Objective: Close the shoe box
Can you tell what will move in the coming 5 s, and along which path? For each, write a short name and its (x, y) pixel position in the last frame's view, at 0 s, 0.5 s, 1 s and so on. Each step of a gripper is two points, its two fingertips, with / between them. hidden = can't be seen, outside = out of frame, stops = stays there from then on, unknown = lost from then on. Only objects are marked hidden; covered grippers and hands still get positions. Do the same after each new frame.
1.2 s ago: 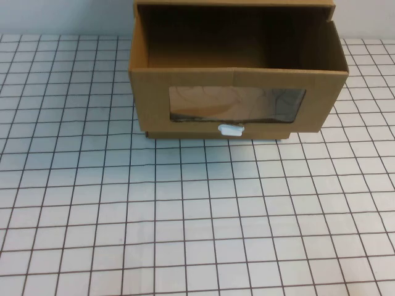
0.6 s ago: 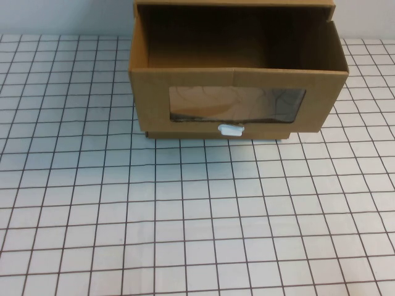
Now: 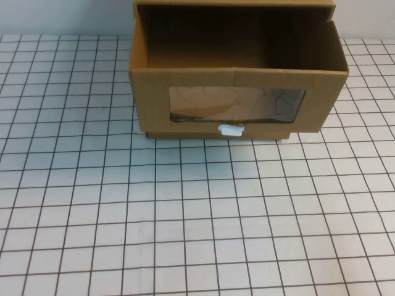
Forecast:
brown cardboard shoe box drawer with window: (237, 76) (237, 76) (237, 76) (237, 76) (237, 76) (237, 76) (235, 73) (228, 58) (223, 46) stops
robot's left gripper: outside outside outside outside outside outside outside outside (186, 1)/(186, 1) outside outside
robot's right gripper: outside outside outside outside outside (317, 121)/(317, 121) (301, 102)/(301, 102) (275, 50)/(275, 50) (264, 35)/(264, 35) outside outside

